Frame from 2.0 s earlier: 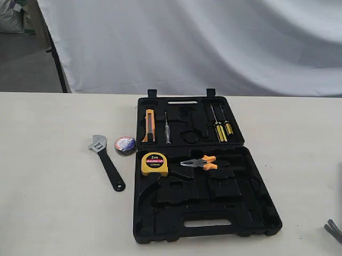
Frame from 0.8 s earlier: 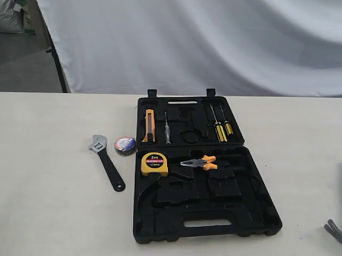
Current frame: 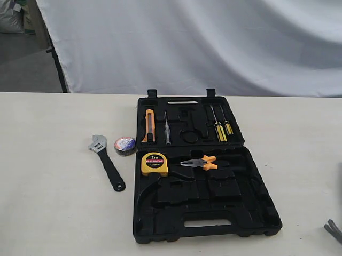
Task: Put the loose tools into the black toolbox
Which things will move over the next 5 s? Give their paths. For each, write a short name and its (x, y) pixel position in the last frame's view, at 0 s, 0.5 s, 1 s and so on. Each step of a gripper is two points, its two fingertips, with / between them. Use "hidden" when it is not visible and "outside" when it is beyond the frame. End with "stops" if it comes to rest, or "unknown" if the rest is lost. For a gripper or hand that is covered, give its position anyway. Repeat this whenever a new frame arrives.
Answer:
claw hammer: (337, 233) (337, 233) (337, 233) (336, 231) (335, 229) (329, 206) (316, 177) (312, 171) stops
robot's right gripper: outside (337, 167)/outside outside (335, 198)/outside outside outside (341, 163)/outside (318, 145)/(318, 146) (298, 88)/(298, 88) (337, 44)/(337, 44) outside

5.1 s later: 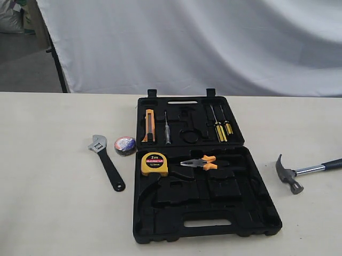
claw hammer: (312, 171) (312, 171) (309, 170) (304, 167) (298, 161) (292, 144) (235, 158) (195, 193) (191, 199) stops
robot's right gripper: outside (310, 156)/(310, 151) (310, 187)/(305, 161) (284, 180)/(278, 157) (272, 167)/(270, 159) (270, 136)/(270, 128) (206, 148)/(207, 139) (155, 193)/(156, 183) (157, 200)/(157, 190) stops

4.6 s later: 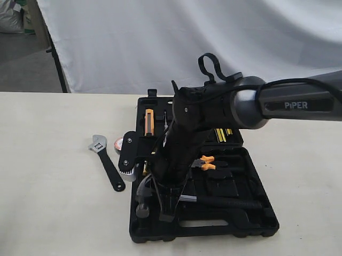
robot's right gripper: (156, 202)/(157, 192) (156, 201)/(157, 191) (156, 201)/(157, 191) (155, 208)/(158, 185) (154, 200)/(157, 171) (166, 213)/(166, 213) (169, 201)/(169, 201) (183, 205)/(183, 205) (186, 201)/(186, 201) (152, 168)/(152, 168) (142, 186)/(142, 186)

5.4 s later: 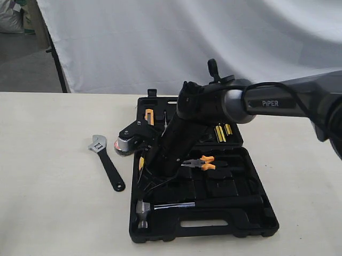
adjustable wrench: (107, 162) (107, 162) (107, 162) (104, 166) (96, 193) (85, 228) (80, 237) (78, 239) (76, 237) (76, 232) (77, 237)
robot's right gripper: (144, 196)/(144, 196) (139, 172)/(139, 172) (97, 167)/(118, 148) (93, 180)/(114, 164) (100, 201)/(109, 194) (95, 241)/(96, 241) (93, 250)/(113, 221) (51, 223)/(75, 193) (40, 246)/(60, 215) (50, 236)/(58, 223) (55, 223)/(55, 223)

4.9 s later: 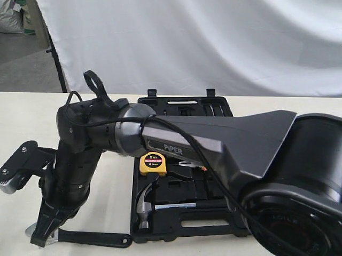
robot's right gripper: (54, 223)/(54, 223) (42, 248)/(57, 223) (33, 253)/(53, 220) (36, 252)/(51, 224) (34, 236)/(34, 236) (45, 246)/(65, 218) outside/(58, 215) (44, 253)/(59, 226) (33, 211)/(34, 210) (49, 197)/(49, 197) (63, 223)/(63, 223)

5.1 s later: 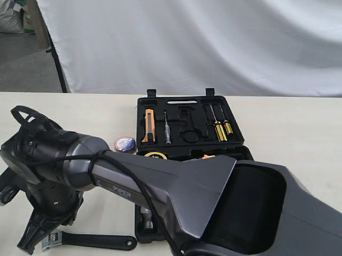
adjustable wrench: (80, 239) (80, 239) (77, 242) (69, 243) (52, 228) (57, 217) (66, 219) (66, 219) (67, 219) stops
robot's right gripper: (65, 221)/(66, 219) (36, 227)/(55, 205) (26, 253)/(54, 221) outside/(44, 238) outside/(22, 209) (26, 204)/(27, 203) (41, 208)/(41, 208) (59, 195)/(59, 195) (26, 231)/(44, 195) (28, 230)/(39, 208) (50, 230)/(50, 230)

